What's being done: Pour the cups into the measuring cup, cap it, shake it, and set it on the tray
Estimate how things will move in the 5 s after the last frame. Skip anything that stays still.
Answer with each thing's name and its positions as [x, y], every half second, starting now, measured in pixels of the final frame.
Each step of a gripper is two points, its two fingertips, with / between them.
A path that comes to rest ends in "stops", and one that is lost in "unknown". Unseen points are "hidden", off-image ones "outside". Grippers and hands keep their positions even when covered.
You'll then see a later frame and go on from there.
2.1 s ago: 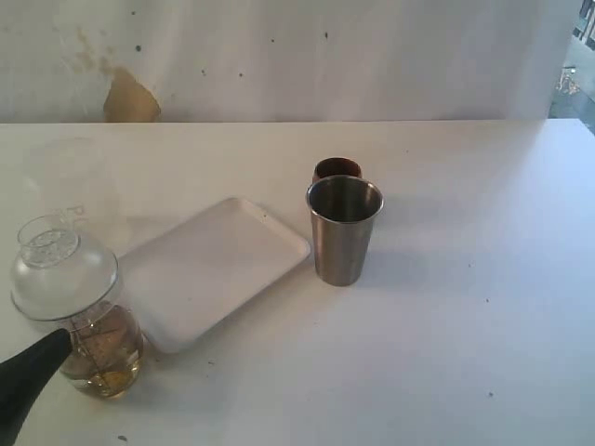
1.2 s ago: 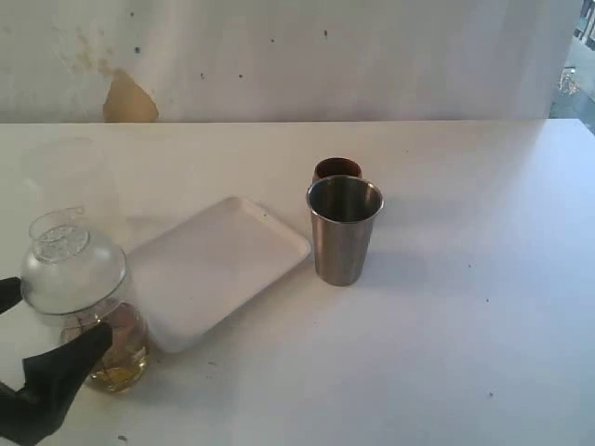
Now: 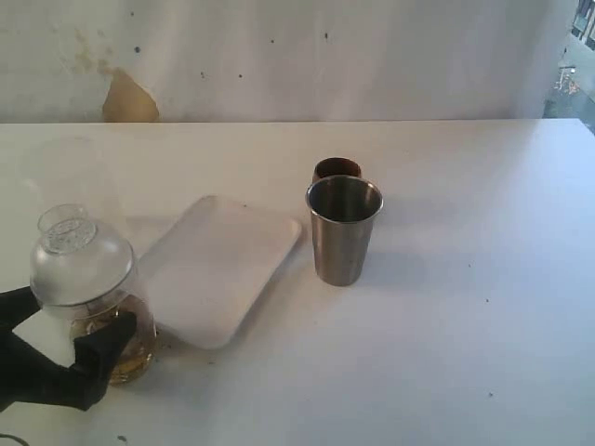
clear plastic shaker: [92, 295] [92, 294] [91, 292] [97, 276] [115, 228] [114, 178] [91, 170] [79, 176] [66, 173] [51, 167] [7, 190]
robot's left gripper: [59, 293]/[143, 319] [80, 273]/[163, 299] [80, 275]/[163, 301] [87, 276]/[157, 297] [120, 208]/[188, 239] [85, 152]/[159, 170] [68, 143]/[144, 168] [55, 153]/[132, 177] [54, 148]/[133, 172] [23, 162]/[105, 182] outside/[14, 158]

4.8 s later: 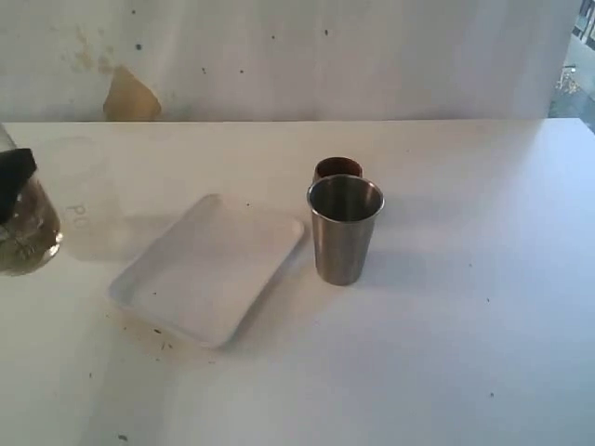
clear plastic shaker: [7, 190] hidden hidden hidden hidden [2, 98] [2, 116] [2, 113] stops
robot's left gripper: outside/[33, 152] outside outside outside outside outside outside outside outside outside outside

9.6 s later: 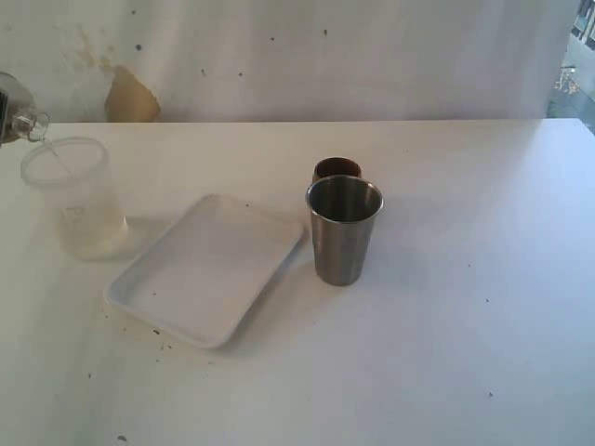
clear plastic shaker: [2, 108] [2, 107] [2, 106] [2, 101] [3, 96] [4, 91] [4, 92] [8, 86] [14, 81] [21, 78] [28, 75]
robot's left gripper: outside outside outside outside [0, 25]/outside [3, 36]/outside [4, 39]/outside [11, 42]/outside [29, 32]/outside [45, 39]/[1, 81] [62, 35]/[14, 67]

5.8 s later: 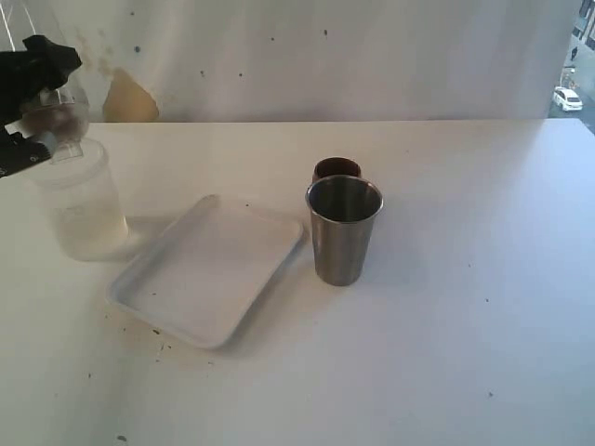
clear plastic shaker: [39, 71] [40, 68] [34, 61] [17, 83] [15, 67] [17, 45] [86, 20] [218, 125] [213, 135] [199, 190] [201, 194]
robot's left gripper: [74, 48]/[23, 74] [75, 43]/[24, 70] [65, 33]/[16, 65] [6, 26]/[13, 98] outside/[34, 87] outside/[35, 12] outside [234, 114]/[260, 139] [218, 120]/[261, 138] [205, 177]/[249, 202] [203, 170]/[254, 201]

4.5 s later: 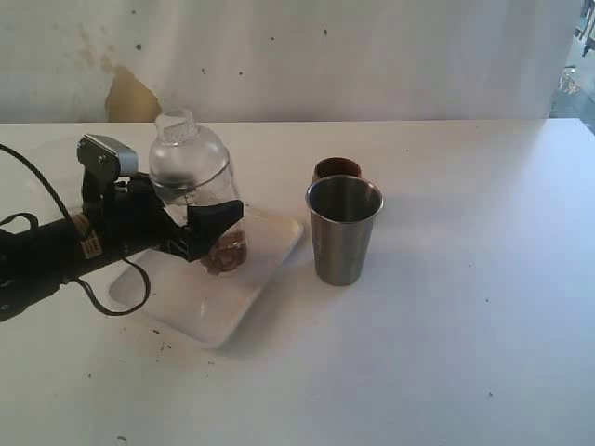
clear plastic shaker: [199, 190] [201, 194] [210, 204] stops
robot's left gripper: [205, 177]/[249, 202] [203, 170]/[254, 201] [202, 157]/[254, 187] [161, 55]/[220, 81] outside outside outside outside outside outside outside

